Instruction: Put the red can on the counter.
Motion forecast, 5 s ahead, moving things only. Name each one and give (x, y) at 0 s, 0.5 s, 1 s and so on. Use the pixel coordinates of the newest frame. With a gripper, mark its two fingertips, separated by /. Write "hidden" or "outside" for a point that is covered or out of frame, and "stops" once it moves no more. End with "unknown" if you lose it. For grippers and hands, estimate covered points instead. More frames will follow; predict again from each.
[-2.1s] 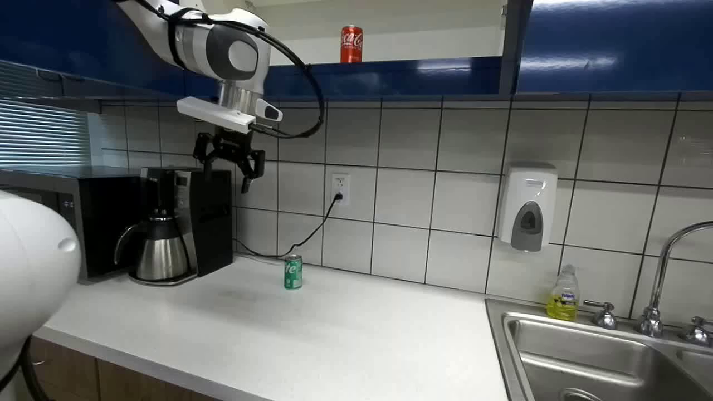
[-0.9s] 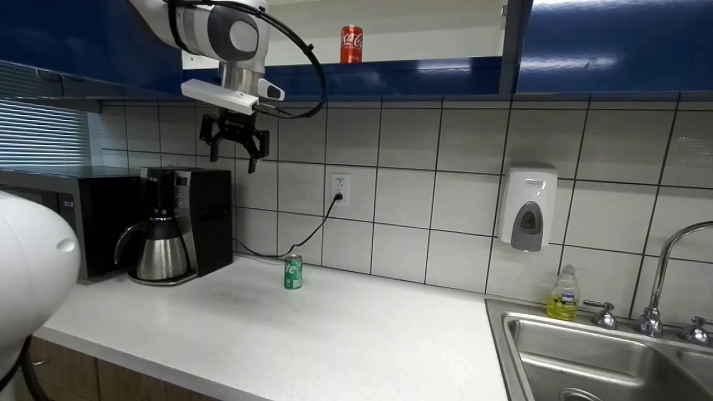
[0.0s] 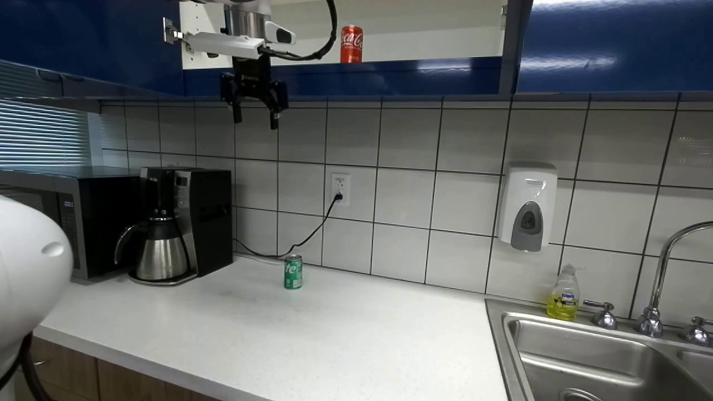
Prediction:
gripper: (275, 128)/(241, 123) (284, 97)/(249, 94) (290, 73)/(256, 70) (309, 58)/(277, 57) (329, 55)/(299, 55) (343, 59)/(314, 58) (351, 54)/(323, 54) (355, 51)/(328, 53) (358, 56)/(332, 57) (362, 55)/(336, 57) (364, 55)/(340, 57)

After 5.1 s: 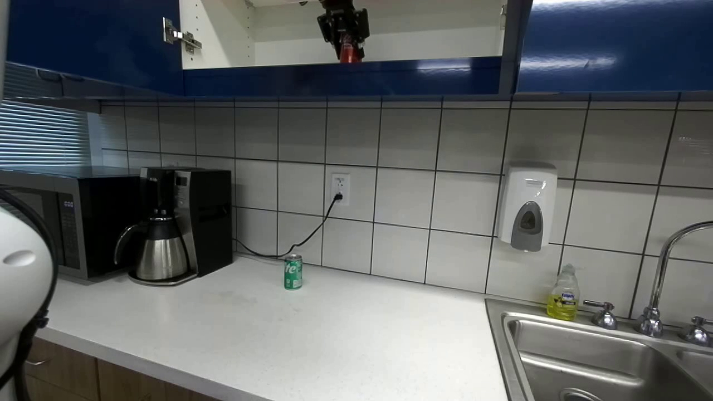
red soda can: (349, 47) (342, 46) (336, 45) (330, 36) (322, 31) (297, 65) (276, 104) (269, 158) (276, 203) (285, 246) (293, 269)
gripper: (362, 57)/(342, 58) (360, 59)/(342, 59) (347, 54)/(329, 55) (341, 37)/(323, 37) (335, 28)/(316, 29) (310, 56)/(290, 57) (287, 106)/(267, 105) (281, 164)/(260, 160) (287, 215)/(265, 209) (297, 252)/(277, 246) (309, 287)/(289, 280)

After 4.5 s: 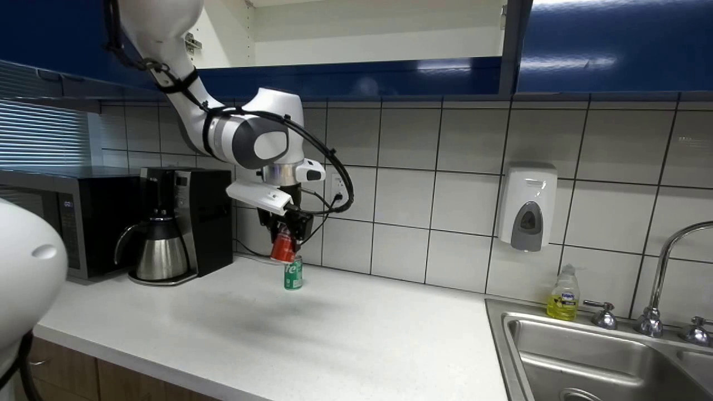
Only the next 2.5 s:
red soda can: (284, 244) (292, 268) (300, 291) (307, 299) stops
gripper: (297, 250)/(276, 244) (308, 285)/(289, 278) (310, 302)/(291, 297) (318, 303)/(297, 297) (323, 301)/(295, 293) (311, 293)/(280, 284)

